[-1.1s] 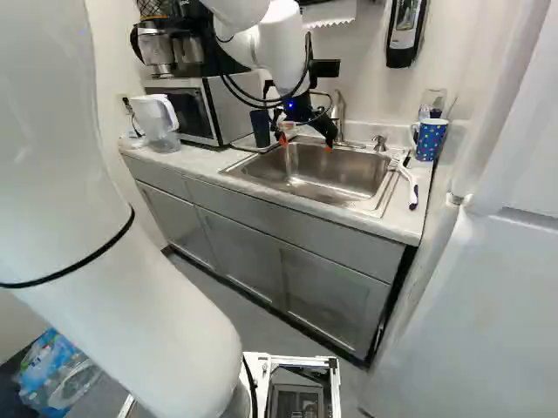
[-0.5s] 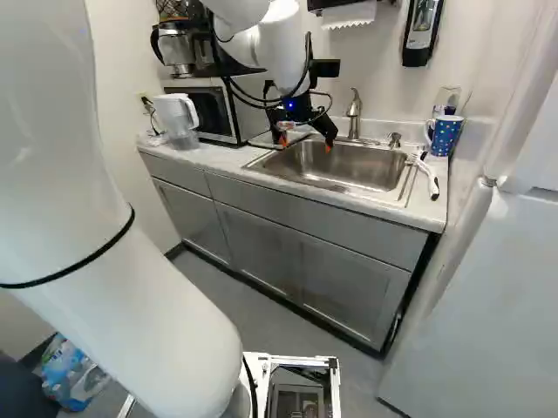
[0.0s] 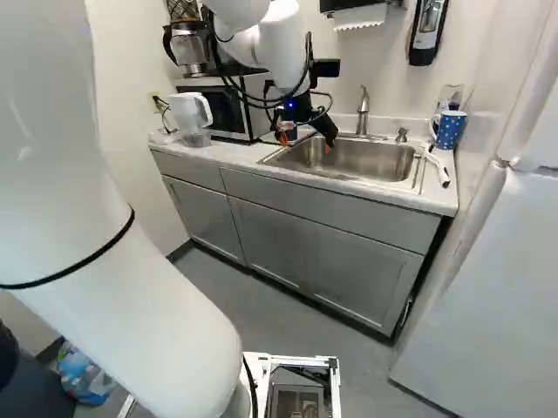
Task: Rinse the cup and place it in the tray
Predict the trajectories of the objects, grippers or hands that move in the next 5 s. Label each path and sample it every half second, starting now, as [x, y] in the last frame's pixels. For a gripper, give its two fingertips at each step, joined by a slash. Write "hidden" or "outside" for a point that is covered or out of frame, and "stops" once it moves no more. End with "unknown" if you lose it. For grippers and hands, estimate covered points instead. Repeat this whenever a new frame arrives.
black gripper with orange tips: [285, 147]/[328, 152] [285, 147]/[328, 152] [284, 147]/[328, 152] [284, 147]/[328, 152] [284, 147]/[328, 153] [283, 148]/[327, 153] [282, 151]/[324, 157] [277, 156]/[319, 163] [270, 163]/[311, 169] [261, 171]/[301, 177] [252, 180]/[292, 185]

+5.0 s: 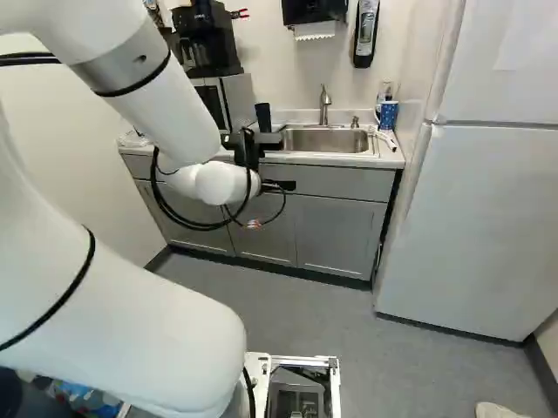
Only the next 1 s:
black gripper with orange tips: [252, 180]/[292, 185] [244, 189]/[285, 194] [239, 194]/[280, 199]

